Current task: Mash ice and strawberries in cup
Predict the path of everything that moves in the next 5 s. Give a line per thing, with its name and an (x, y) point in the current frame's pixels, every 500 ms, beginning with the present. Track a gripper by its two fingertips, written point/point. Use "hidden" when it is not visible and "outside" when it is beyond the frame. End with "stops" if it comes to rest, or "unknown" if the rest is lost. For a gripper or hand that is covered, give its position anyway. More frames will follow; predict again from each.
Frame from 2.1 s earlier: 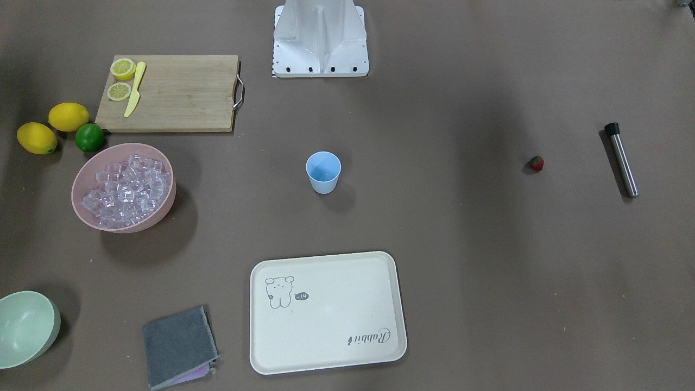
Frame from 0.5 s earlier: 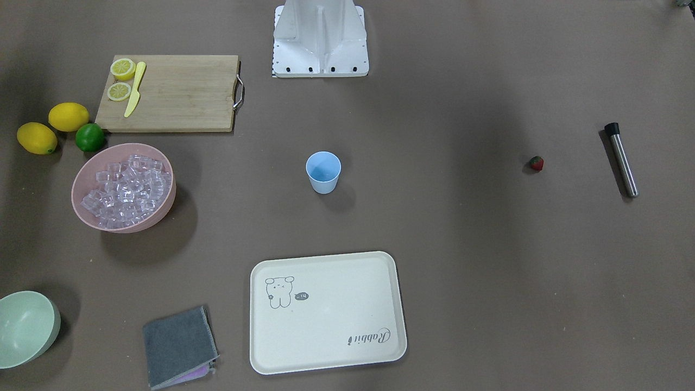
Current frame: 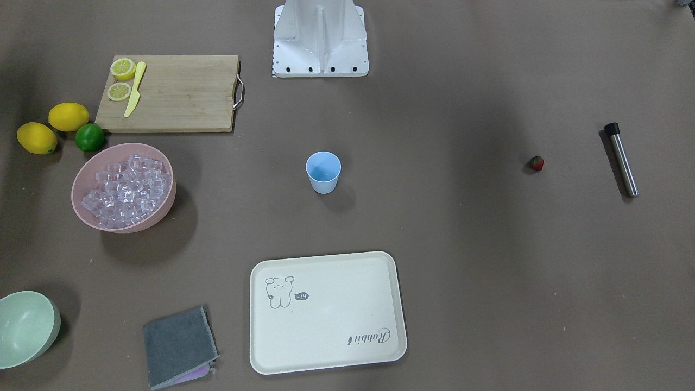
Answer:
robot's right gripper: outside outside outside outside outside outside outside outside outside outside (21, 174)/outside

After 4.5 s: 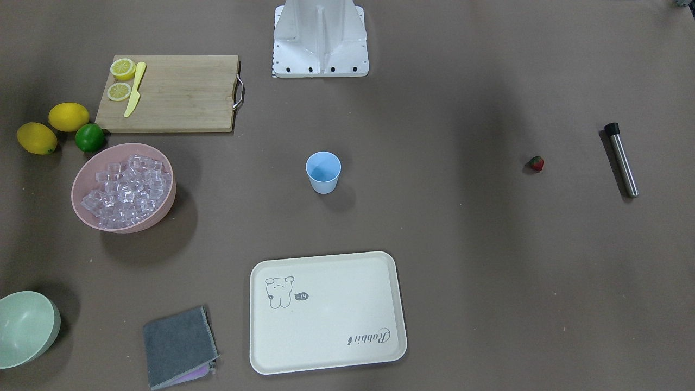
robot's right gripper: outside (26, 175)/outside (109, 183)/(62, 194) (136, 184)/(92, 195) (146, 189)/(104, 199) (150, 197)/(111, 206) (152, 198)/(112, 207) (153, 197)/(114, 205) (154, 196)/(116, 204) (151, 199)/(129, 203) (153, 199)/(131, 203)

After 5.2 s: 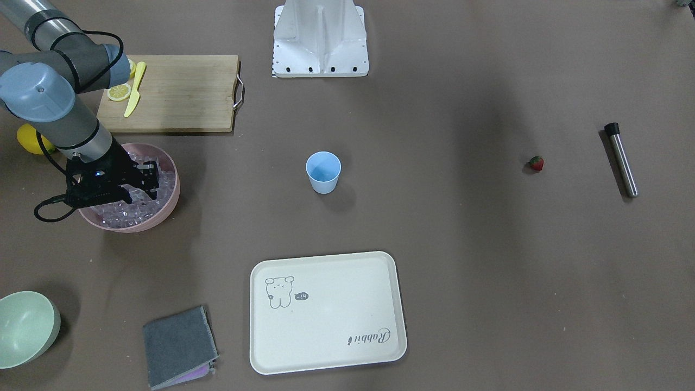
clear ice cube: (139, 195) (126, 192) (162, 183) (227, 170) (269, 168) (311, 167) (321, 167) (322, 167) (322, 169) stops
robot's right gripper: (154, 198)/(132, 202) (141, 194)/(118, 199) (166, 186)/(143, 193) (262, 167)/(241, 176) (312, 161)/(292, 170) (332, 167)/(311, 176) (335, 173)/(315, 181) (336, 170)/(316, 179) (336, 167)/(314, 177) (343, 160)/(304, 175) (285, 176)/(243, 189)

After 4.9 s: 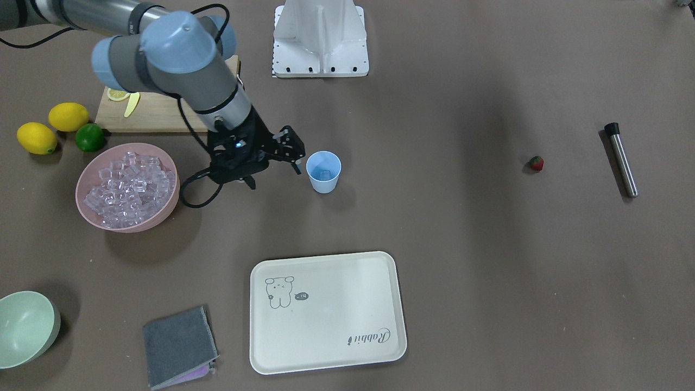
clear ice cube: (155, 175) (155, 175) (155, 175) (155, 175) (155, 175) (155, 175) (156, 176) (156, 177) (163, 170) (170, 162) (250, 155)
robot's right gripper: (296, 173)/(255, 187) (215, 178)/(169, 190) (167, 175)/(121, 187) (165, 176)/(123, 186) (167, 175)/(132, 185) (167, 174)/(134, 185) (171, 177)/(141, 189) (164, 179)/(153, 184) (163, 169)/(151, 174) (207, 156)/(195, 162) (292, 150)/(280, 155)

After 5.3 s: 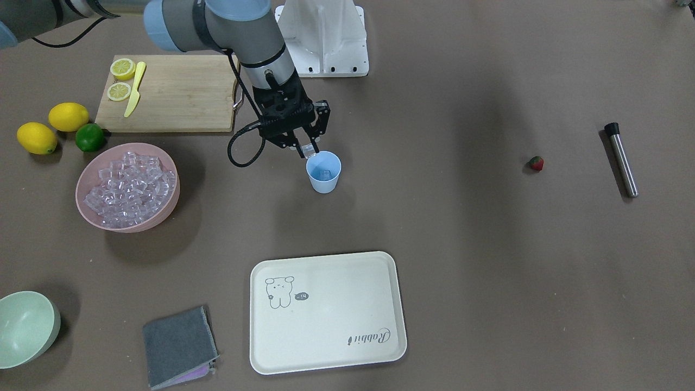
clear ice cube: (308, 150) (319, 160) (325, 170) (326, 175) stops
robot's left gripper: outside outside outside outside (689, 140)/(644, 139) (616, 146)/(580, 147) (572, 153)/(536, 152) (559, 163)/(526, 162) (551, 162)/(519, 160) (548, 162)/(520, 161) (539, 164)/(525, 163)
robot's right gripper: (318, 153)/(307, 158) (331, 168)/(320, 172) (334, 166)/(314, 173) (325, 151)/(282, 163) (243, 161)/(194, 172) (184, 176)/(133, 185) (161, 182)/(110, 189) stops

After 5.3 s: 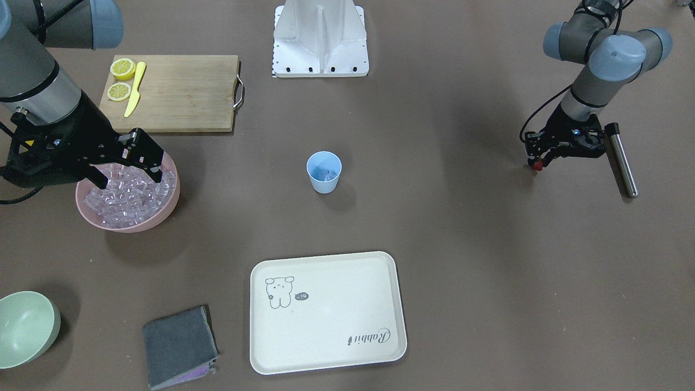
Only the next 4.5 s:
red strawberry: (538, 164) (468, 160) (399, 156) (355, 156) (332, 159) (323, 163) (321, 167) (320, 171) stops
robot's left gripper: (541, 164)/(529, 163) (531, 172)/(518, 170) (421, 166)/(409, 164) (340, 152)/(327, 150) (331, 162)/(317, 161) (339, 162)/(311, 160) (354, 150)/(315, 148) (396, 144)/(357, 141) (483, 149)/(443, 146) (638, 173)/(592, 170)
robot's right gripper: (160, 179)/(109, 185) (160, 176)/(109, 183) (158, 176)/(107, 184) (156, 178)/(105, 185) (155, 178)/(104, 185) (149, 179)/(97, 185) (93, 201)/(36, 205) outside outside outside

